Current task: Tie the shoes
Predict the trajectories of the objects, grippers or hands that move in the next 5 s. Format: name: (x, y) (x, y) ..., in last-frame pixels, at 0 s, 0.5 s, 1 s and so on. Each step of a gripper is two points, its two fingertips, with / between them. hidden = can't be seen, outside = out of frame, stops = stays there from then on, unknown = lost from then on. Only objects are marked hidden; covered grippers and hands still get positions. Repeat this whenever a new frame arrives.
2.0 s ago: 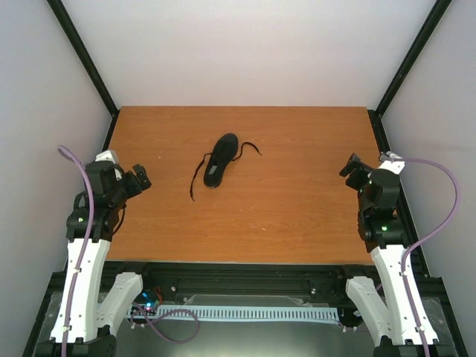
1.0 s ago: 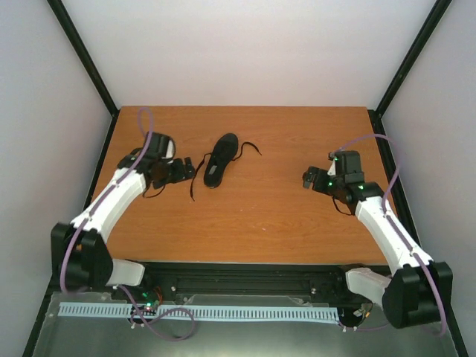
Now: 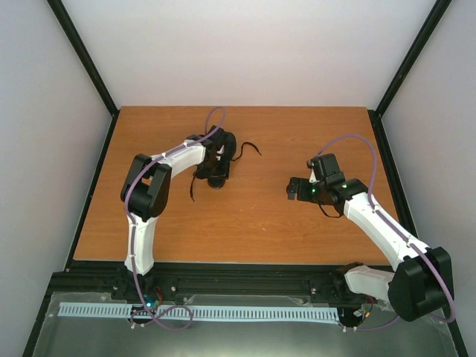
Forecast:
black canvas shoe: (222, 160) (222, 171) (217, 203) (220, 214) stops
black shoelace: (222, 158) (222, 166) (219, 193) (222, 202) (222, 202) (222, 202) (223, 203) (228, 205) (232, 207) (232, 211) (233, 212)
robot's left gripper: (209, 177)/(226, 178) (207, 182)/(215, 182) (205, 216)/(215, 216) (204, 212)/(232, 210) (180, 200)/(207, 196) (180, 204)/(206, 201) (191, 197)/(203, 196) (194, 193)/(194, 193) (185, 183)/(185, 183) (182, 201)/(206, 196) (191, 220)/(208, 212)
robot's right gripper: (287, 189)/(314, 193) (288, 192)/(315, 195) (283, 194)/(309, 197) (267, 199)/(293, 199) (244, 199)/(262, 197) (236, 201)/(250, 198) (251, 200)/(251, 200) (275, 202)/(275, 202) (287, 209)/(287, 209) (274, 211)/(296, 211) (264, 195)/(288, 193)

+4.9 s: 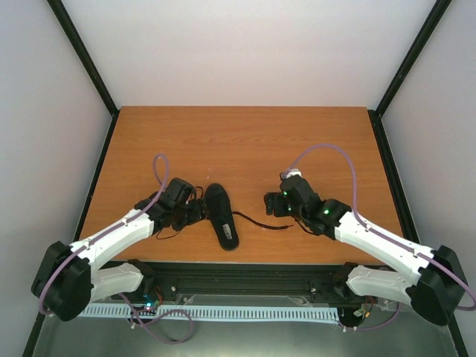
black canvas shoe: (222, 216) (222, 216) (222, 216) (216, 214) (221, 223) (226, 231) stops
robot's left gripper: (189, 219)/(208, 211) (199, 222)/(210, 214) (209, 217)/(212, 215) (202, 212)/(203, 211) (209, 218)/(210, 217) (199, 212)/(223, 209) (150, 157)/(177, 149) (121, 158)/(152, 148) (124, 159)/(154, 150) (129, 159)/(158, 150) (193, 185)/(213, 185)
robot's right gripper: (265, 198)/(289, 196) (264, 195)/(290, 190) (266, 196)/(291, 191) (265, 196)/(292, 191) (255, 206)/(280, 203) (249, 199)/(274, 196) (230, 196)/(254, 189) (203, 195)/(219, 186) (197, 195)/(207, 189) (208, 195)/(208, 194) (247, 183)/(247, 183)

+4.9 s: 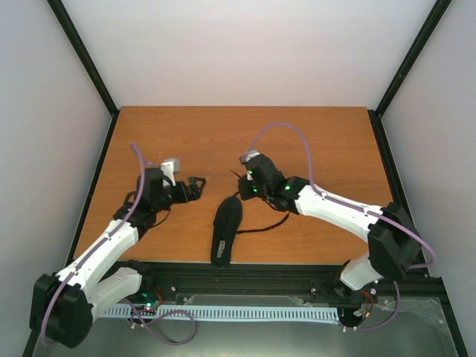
robot's left gripper: (184, 183)/(205, 181) (229, 194)/(243, 204) (239, 205)/(247, 212) (240, 208)/(245, 214) (243, 210)/(243, 210) (232, 205)/(232, 205) (231, 207)/(231, 207) (231, 208)/(231, 208) (236, 213)/(236, 213) (239, 215)/(240, 216) (239, 210)/(240, 211)
robot's right gripper: (241, 181)/(241, 180) (253, 181)/(253, 181) (254, 180)/(255, 180) (257, 179)/(258, 179) (256, 180)/(257, 180) (251, 187)/(273, 186) (276, 212)/(298, 215) (272, 220)/(284, 221) (272, 201)/(273, 201) (259, 174)/(260, 174) (262, 176)/(262, 176)

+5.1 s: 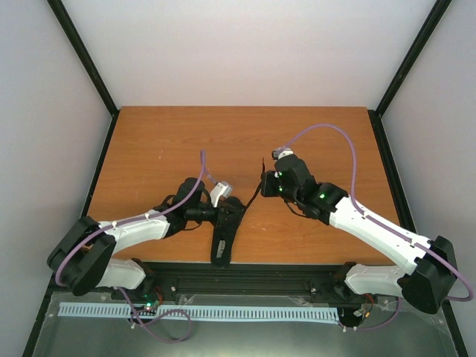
black shoelace: (239, 207) (240, 206) (240, 205) (239, 205) (235, 204) (231, 208) (228, 213) (228, 214) (228, 215) stops
robot's left gripper: (240, 212)/(241, 213) (241, 214)/(243, 216) (241, 213)/(244, 214) (241, 214)/(244, 215) (242, 214)/(243, 215) (234, 214)/(234, 214) (227, 212)/(228, 212) stops
robot's right gripper: (262, 176)/(263, 176) (261, 175)/(262, 174) (262, 174)/(263, 174) (257, 173)/(257, 173) (246, 170)/(246, 170) (233, 180)/(234, 180) (232, 184)/(250, 181) (222, 207)/(231, 195) (217, 220)/(223, 207) (215, 231)/(220, 218) (215, 231)/(221, 220)

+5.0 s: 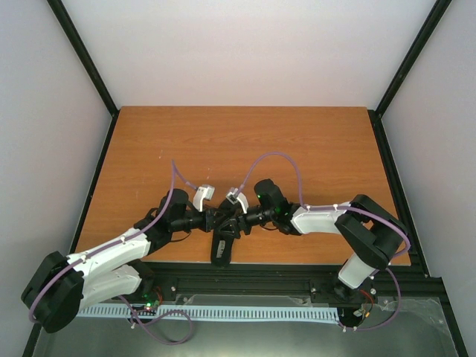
robot's left gripper: (228, 214)/(228, 214) (228, 213)/(228, 213) (228, 213)/(228, 213) (226, 212)/(226, 212) (226, 214)/(227, 214) (226, 217)/(226, 217) (225, 216)/(227, 216) (207, 204)/(217, 209) (216, 220)/(221, 223) stops
robot's right gripper: (215, 232)/(221, 221) (218, 231)/(226, 218) (214, 228)/(222, 212) (212, 226)/(220, 208) (211, 228)/(214, 217) (216, 228)/(217, 225) (218, 226)/(218, 226) (223, 224)/(223, 224) (228, 219)/(228, 219) (230, 220)/(230, 220) (225, 225)/(225, 225)

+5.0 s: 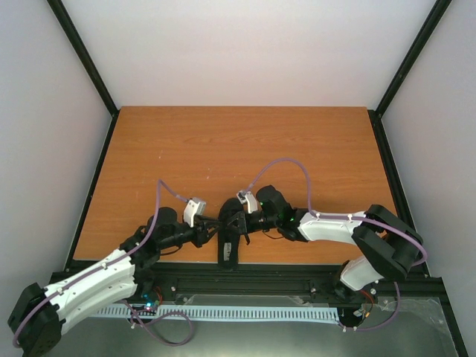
robot's left gripper: (218, 222)/(222, 225) (220, 227)/(224, 230) (223, 227)/(226, 230) (226, 226)/(228, 228) (226, 225)/(230, 228) (228, 225)/(231, 228) (227, 223)/(227, 223) (221, 224)/(221, 224) (222, 224)/(222, 224) (231, 214)/(231, 214) (232, 214)/(232, 214)
robot's right gripper: (225, 225)/(225, 225) (226, 222)/(226, 222) (227, 222)/(227, 222) (227, 222)/(227, 222) (227, 222)/(227, 222) (227, 222)/(228, 222) (227, 218)/(230, 218) (243, 220)/(253, 218) (245, 233)/(254, 229) (245, 232)/(246, 232) (251, 230)/(251, 230)

